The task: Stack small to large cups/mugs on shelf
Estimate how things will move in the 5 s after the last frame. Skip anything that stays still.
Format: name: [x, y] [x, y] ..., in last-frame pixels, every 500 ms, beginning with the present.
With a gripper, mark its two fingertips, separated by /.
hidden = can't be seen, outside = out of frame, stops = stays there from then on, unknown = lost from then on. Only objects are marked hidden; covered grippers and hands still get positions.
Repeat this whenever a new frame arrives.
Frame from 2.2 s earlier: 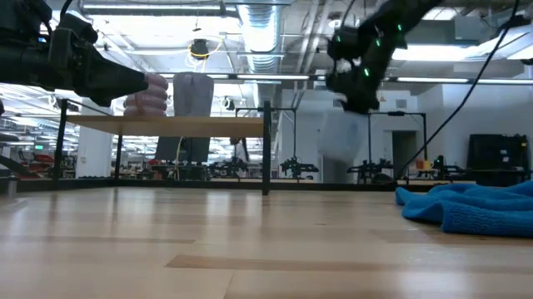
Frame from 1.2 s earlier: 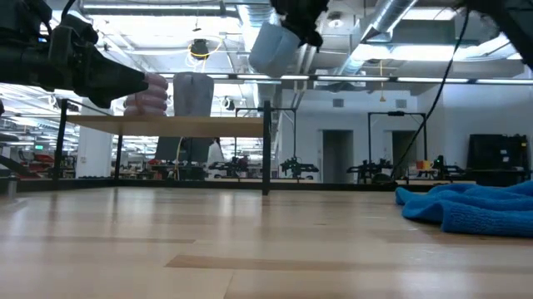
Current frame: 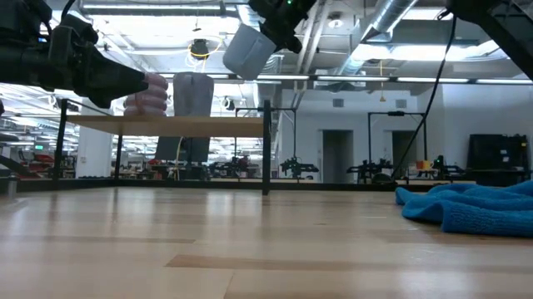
light blue mug: [248, 52] [250, 74] [245, 85] [246, 94] [246, 96] stops
robot's right gripper: [254, 61]/[254, 61] [257, 73]/[258, 73] [254, 87]/[254, 87] [254, 101]/[254, 101] [255, 101]/[255, 102] [254, 101]/[256, 101] stops

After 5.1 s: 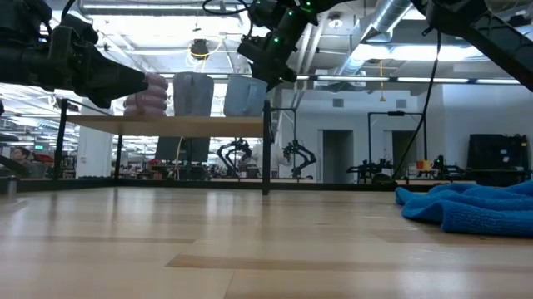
robot's right gripper: [251, 99]/[255, 100] [248, 98]/[256, 100] [246, 97]/[255, 100] [241, 93]/[250, 96] [235, 88]/[243, 92] [240, 90]/[249, 93] [239, 66]/[248, 70] [260, 68]/[267, 72] [287, 36]/[291, 43] outside/[308, 8] [339, 31]/[339, 41]

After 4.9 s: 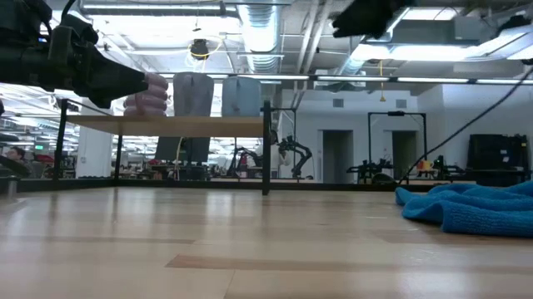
robot's right gripper: [334, 27]/[335, 37] [367, 72]/[366, 80] [382, 100]/[382, 109] [384, 99]/[382, 110] [383, 106]/[383, 110] [389, 108]/[389, 109] [399, 106]/[398, 107] [405, 101]/[405, 101] stops

